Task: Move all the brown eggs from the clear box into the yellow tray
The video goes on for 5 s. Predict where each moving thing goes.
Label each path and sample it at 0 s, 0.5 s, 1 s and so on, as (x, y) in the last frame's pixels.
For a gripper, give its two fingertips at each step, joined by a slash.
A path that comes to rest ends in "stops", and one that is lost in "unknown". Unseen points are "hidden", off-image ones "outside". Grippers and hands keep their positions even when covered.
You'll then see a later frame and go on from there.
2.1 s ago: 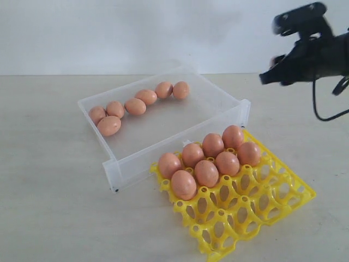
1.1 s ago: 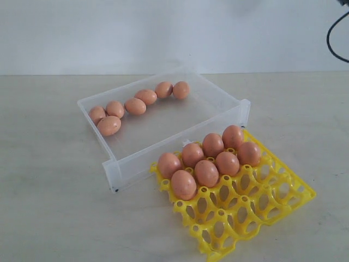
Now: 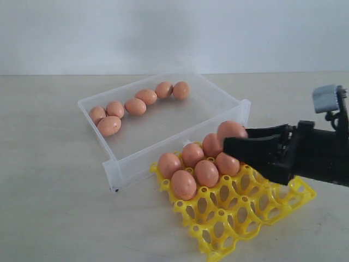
brown egg: (232, 136) (197, 141) (195, 181) (195, 201) (192, 192) (191, 193) (191, 194) (198, 206) stops
robot's right gripper: (224, 144)/(235, 136) (199, 158)/(204, 150) (192, 193)/(199, 179) (194, 213)/(201, 201) (190, 201)/(198, 189) (188, 203)/(197, 192) (188, 202)/(196, 192) (185, 205)/(197, 191) (179, 167)/(193, 151) (189, 116)/(190, 116) (219, 59)/(219, 59)

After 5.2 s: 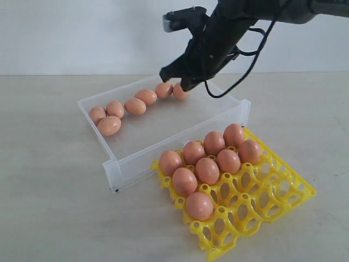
brown egg: (181, 90) (181, 90) (181, 90) (183, 90) (184, 91) (185, 92) (186, 93) (187, 97) hidden (203, 91) hidden
robot's right gripper: (188, 89)/(189, 88) (187, 91)/(187, 91) (176, 74)/(191, 74) (177, 85)/(192, 86) (181, 79)/(191, 80) (174, 90)/(193, 89) (177, 95)/(191, 95) (177, 96)/(192, 95) (197, 95)/(213, 94) (198, 84)/(215, 83) (205, 119)/(222, 116)

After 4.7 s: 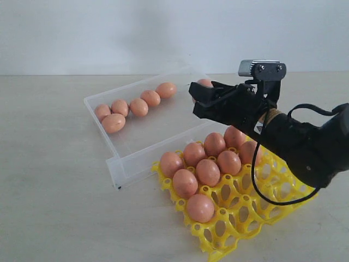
brown egg: (203, 91) hidden hidden hidden (232, 153) (223, 170) (220, 178) (218, 181) (215, 182) (223, 195) (223, 195)
robot's right gripper: (192, 88)/(208, 87) (300, 80)/(326, 82) outside/(295, 7) (235, 67)/(241, 70) (219, 144)/(225, 143) (209, 176)/(212, 162) (213, 178)/(214, 160) (207, 188)/(208, 172) (205, 184)/(207, 170) (203, 184)/(206, 168) (201, 81)/(201, 80)

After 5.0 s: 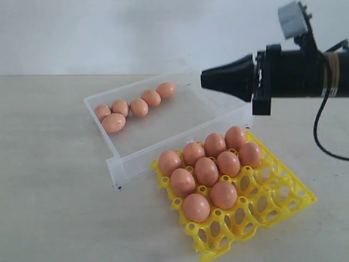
brown egg: (196, 208) (196, 208) (196, 208) (196, 208) (196, 208) (201, 214) (208, 223) stops
brown egg: (223, 195) (223, 195) (223, 195) (223, 195) (223, 195) (228, 201) (236, 209) stops
brown egg: (166, 90) (166, 90) (166, 90) hidden hidden hidden (170, 98) (169, 97) hidden (169, 98) hidden
clear plastic box: (168, 124) (168, 124) (168, 124) (168, 124) (168, 124) (170, 128) (173, 135) stops
yellow egg tray: (231, 194) (231, 194) (231, 194) (231, 194) (231, 194) (236, 198) (244, 206) stops
robot's right gripper: (201, 81)/(201, 80) outside (207, 22)/(208, 21) (194, 57)/(195, 57) (159, 87)/(159, 87) (173, 131)/(173, 131) (182, 144)/(182, 144) (163, 117)/(163, 117) (145, 94)/(157, 79) (144, 111)/(156, 96) (146, 113)/(158, 99)

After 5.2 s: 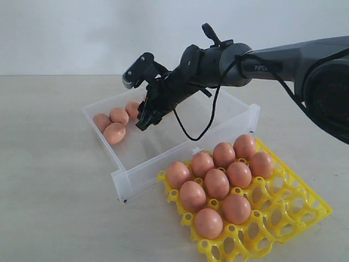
brown egg: hidden (168, 98) (166, 96) (166, 96) (167, 96) (168, 93) (184, 94) (215, 106) (255, 131) (243, 130) (272, 101)
robot's right gripper: (142, 118)/(153, 103) (146, 95)/(162, 84) (174, 105)/(181, 87) (172, 102)/(175, 82) (167, 104)/(171, 86) (164, 99)/(174, 87) (163, 94)/(178, 88) (202, 88)/(220, 85) (239, 110)/(259, 108) (242, 92)/(254, 96) (265, 102)/(271, 96)

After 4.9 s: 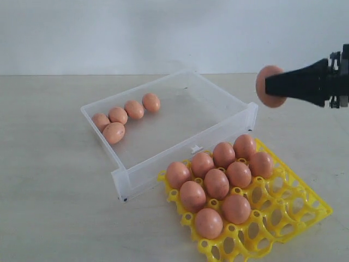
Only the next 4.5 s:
brown egg: (272, 86) (268, 149) (243, 171) (249, 177) (253, 183) (257, 193) (259, 197) stops
robot's right gripper: (267, 82)/(274, 79) (265, 156)/(271, 138) (241, 178)/(244, 160) (246, 185)/(252, 168) (248, 187)/(254, 173) (246, 193)/(254, 178) (238, 167)/(251, 157) (201, 106)/(202, 105) (171, 42)/(171, 42) (201, 69)/(201, 69)

